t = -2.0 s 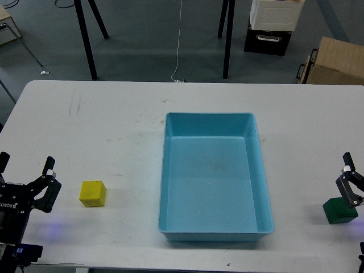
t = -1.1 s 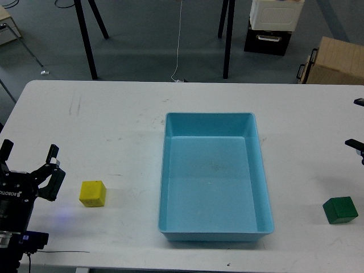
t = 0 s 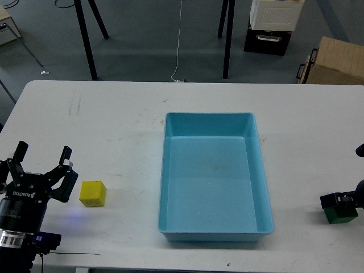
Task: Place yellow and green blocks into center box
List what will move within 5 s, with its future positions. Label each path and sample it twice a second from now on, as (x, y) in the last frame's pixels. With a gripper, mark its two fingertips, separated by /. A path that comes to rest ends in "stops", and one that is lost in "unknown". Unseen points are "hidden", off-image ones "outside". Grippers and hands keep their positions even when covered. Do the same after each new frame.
green block: (340, 210) (340, 210) (269, 131) (209, 155) (190, 174) (183, 181) stops
robot's left gripper: (29, 143)/(69, 149) (39, 143)/(79, 149) (47, 144)/(86, 151) (47, 145)/(86, 152) (49, 142)/(88, 150) (52, 132)/(91, 142) (54, 127)/(93, 137) (53, 125)/(92, 134) (53, 125)/(92, 134) (54, 123)/(93, 133) (51, 116)/(91, 126)
robot's right gripper: (324, 198)/(358, 197) (336, 211)/(336, 211) (280, 139)/(280, 139) (194, 161)/(221, 153) (189, 151)/(219, 142) outside/(304, 3) outside outside outside outside outside

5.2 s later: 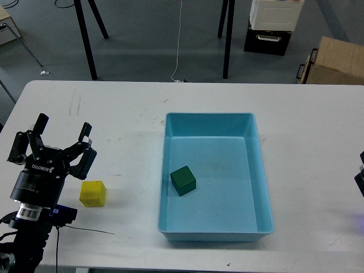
yellow block: (93, 193) (93, 193) (93, 193) (93, 193) (93, 193) (93, 193) (93, 193) (93, 189) (99, 164) (154, 162) (188, 163)
robot's left gripper: (50, 115)/(90, 125) outside/(37, 123) outside (109, 49)/(95, 79) (109, 143)/(76, 131) (106, 183)/(75, 176) (106, 181)/(76, 178) (95, 195)/(94, 195) (105, 162)/(105, 162) (190, 159)/(190, 159) (197, 170)/(182, 162)
robot's right gripper: outside outside outside outside/(363, 160) outside outside/(363, 162) outside outside outside outside outside

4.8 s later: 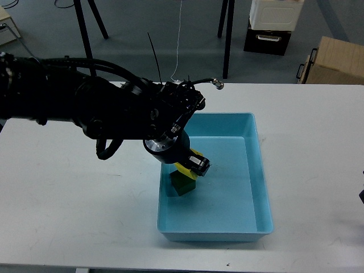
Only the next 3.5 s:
yellow block: (189, 163) (185, 163) (211, 156) stops
robot's left gripper: (192, 166)/(189, 164) (201, 171)/(172, 157) (198, 167)/(169, 153) (233, 58)/(202, 71) outside outside/(21, 37) (7, 135)/(56, 139) unknown
robot's right gripper: outside outside outside outside outside outside/(348, 142) outside/(337, 165) unknown

